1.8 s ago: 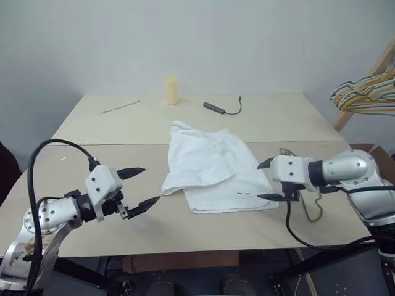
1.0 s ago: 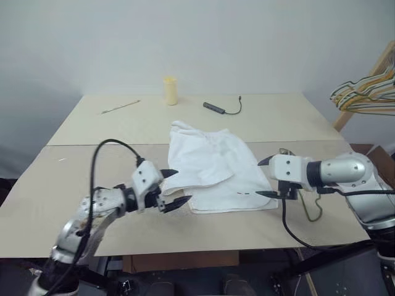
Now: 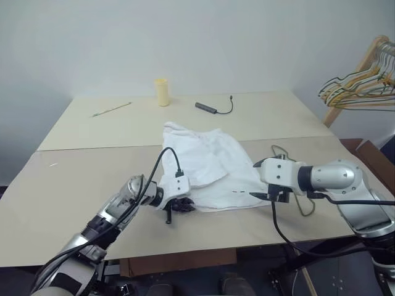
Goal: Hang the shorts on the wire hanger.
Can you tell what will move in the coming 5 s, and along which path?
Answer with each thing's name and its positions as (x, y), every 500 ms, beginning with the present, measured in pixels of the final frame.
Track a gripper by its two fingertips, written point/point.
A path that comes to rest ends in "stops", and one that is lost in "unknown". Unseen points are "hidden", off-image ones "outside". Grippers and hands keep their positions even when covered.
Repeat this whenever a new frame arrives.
white shorts: (208, 170) (175, 171) (164, 176) (158, 178) (158, 178) (157, 176) (154, 170) (147, 168) (141, 176) (147, 176) (167, 159)
green wire hanger: (299, 178) (293, 175) (302, 178) (297, 176) (297, 176) (296, 176) (291, 174) (286, 171) stops
left gripper: (194, 203)/(196, 208) (142, 188)/(142, 192) (116, 186)/(116, 190) (127, 187)/(126, 215) (153, 204)/(156, 230) (164, 216)/(169, 233) (151, 207)/(155, 212) (132, 196)/(135, 201) (121, 206)/(124, 211) (127, 199)/(129, 203) (137, 161)/(140, 163)
right gripper: (252, 166)/(249, 194) (252, 166)/(249, 194) (251, 168)/(247, 194) (251, 171)/(247, 197) (251, 170)/(246, 197) (251, 169)/(246, 195) (236, 164)/(232, 189) (204, 161)/(203, 183) (189, 166)/(190, 180) (198, 168)/(199, 171) (224, 143)/(224, 147)

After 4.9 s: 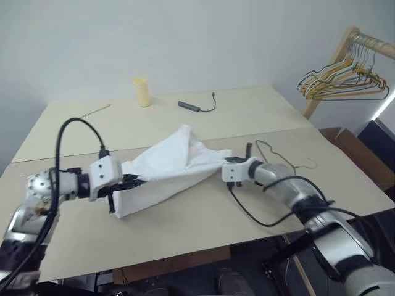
white shorts: (168, 171) (161, 113) (154, 55) (153, 110) (166, 177) (172, 189) (171, 195) (163, 199) stops
green wire hanger: (284, 170) (286, 172) (289, 174) (280, 168) (282, 170) (290, 174) (289, 173) (279, 170) (276, 169) (253, 152) (215, 124)
left gripper: (144, 178)/(146, 181) (110, 90)/(113, 92) (75, 1)/(79, 2) (92, 113)/(96, 116) (121, 224)/(123, 232) (127, 218)/(131, 236) (139, 178)/(148, 208) (151, 175)/(158, 210) (153, 165)/(163, 196) (159, 140)/(169, 162) (169, 115)/(174, 124)
right gripper: (223, 158)/(224, 162) (224, 84)/(223, 87) (225, 9)/(222, 12) (226, 95)/(225, 99) (225, 183)/(227, 186) (244, 192)/(249, 193) (258, 175)/(268, 167) (264, 178)/(273, 175) (268, 181)/(272, 182) (251, 170)/(254, 172) (223, 150)/(223, 152)

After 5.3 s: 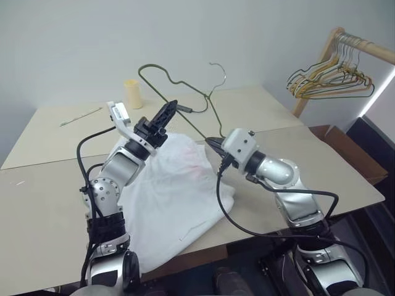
green wire hanger: (192, 107) (192, 111) (176, 107) (170, 91) (175, 94) (192, 109) (219, 134) (245, 158) (251, 170) (246, 172) (244, 185)
left gripper: (175, 100)/(178, 102) (178, 103)/(180, 105) (155, 101)/(157, 103) (138, 86)/(141, 89) (145, 89)/(147, 92) (150, 109)/(153, 116) (154, 140)/(159, 155) (158, 171)/(165, 194) (162, 186)/(167, 213) (160, 190)/(166, 217) (160, 192)/(165, 220)
right gripper: (206, 138)/(205, 141) (206, 138)/(197, 148) (225, 148)/(217, 165) (210, 171)/(211, 184) (203, 166)/(203, 179) (214, 173)/(214, 184) (237, 185)/(235, 192) (259, 198)/(257, 201) (265, 200)/(264, 203) (261, 202)/(260, 205) (273, 223)/(272, 226)

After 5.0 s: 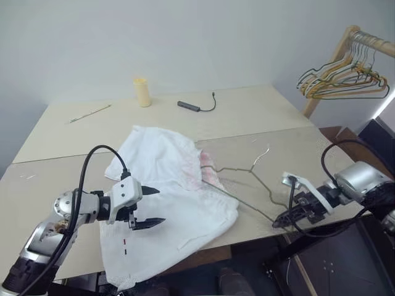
white shorts: (164, 203) (167, 201) (169, 200) (170, 197) (165, 197) (160, 197) (160, 201) (159, 202) (156, 202) (152, 202) (155, 200)
green wire hanger: (244, 185) (232, 168) (225, 162) (218, 153) (203, 145) (187, 141) (179, 151) (178, 152) (172, 147) (167, 143) (165, 142)
left gripper: (160, 192)/(165, 220) (161, 193)/(167, 221) (161, 193)/(167, 222) (159, 183)/(166, 211) (158, 138)/(164, 168) (157, 106)/(160, 138) (155, 134)/(151, 155) (152, 142)/(156, 150) (145, 139)/(148, 147) (138, 135)/(141, 143) (135, 135)/(139, 143)
right gripper: (273, 223)/(272, 226) (259, 202)/(258, 205) (248, 194)/(247, 197) (241, 182)/(240, 185) (233, 173)/(232, 176) (224, 166)/(223, 169) (220, 171)/(218, 174) (220, 171)/(218, 174) (231, 169)/(226, 178) (231, 171)/(223, 185) (218, 178)/(215, 184)

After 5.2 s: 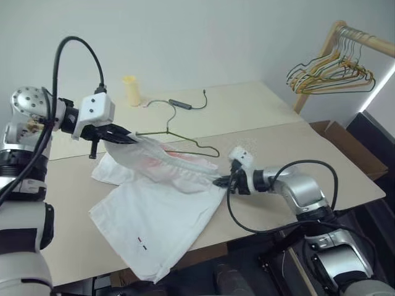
white shorts: (156, 199) (172, 195) (178, 193) (183, 188) (187, 184) (188, 185) (190, 187) (192, 189) (204, 186) (223, 180) (269, 168)
green wire hanger: (165, 141) (166, 140) (168, 147) (173, 147) (178, 145) (178, 146) (183, 149) (185, 152) (204, 143) (238, 126) (298, 116)
left gripper: (134, 135)/(138, 142) (132, 134)/(137, 142) (136, 138)/(140, 146) (142, 140)/(146, 147) (147, 141)/(151, 148) (147, 143)/(152, 150) (151, 146)/(156, 152) (154, 147)/(158, 156) (151, 130)/(158, 147) (147, 101)/(159, 129) (160, 103)/(172, 128)
right gripper: (214, 181)/(212, 183) (227, 167)/(226, 169) (232, 156)/(231, 159) (227, 148)/(225, 151) (219, 142)/(217, 147) (218, 141)/(214, 156) (217, 145)/(211, 162) (214, 153)/(208, 163) (230, 151)/(225, 156) (257, 143)/(256, 147) (309, 125)/(307, 129)

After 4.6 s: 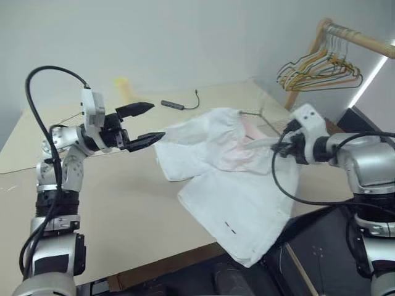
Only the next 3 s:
white shorts: (233, 179) (277, 165) (321, 151) (333, 148) (344, 152) (352, 157) (355, 159)
green wire hanger: (254, 126) (309, 114) (364, 101) (380, 103) hidden hidden hidden
left gripper: (155, 105)/(165, 133) (161, 102)/(173, 127) (167, 98)/(181, 121) (167, 99)/(182, 123) (167, 102)/(181, 125) (167, 103)/(181, 127) (157, 104)/(171, 129)
right gripper: (272, 144)/(270, 148) (318, 121)/(316, 125) (364, 97)/(362, 101) (382, 99)/(381, 104) outside outside (302, 63)/(285, 74)

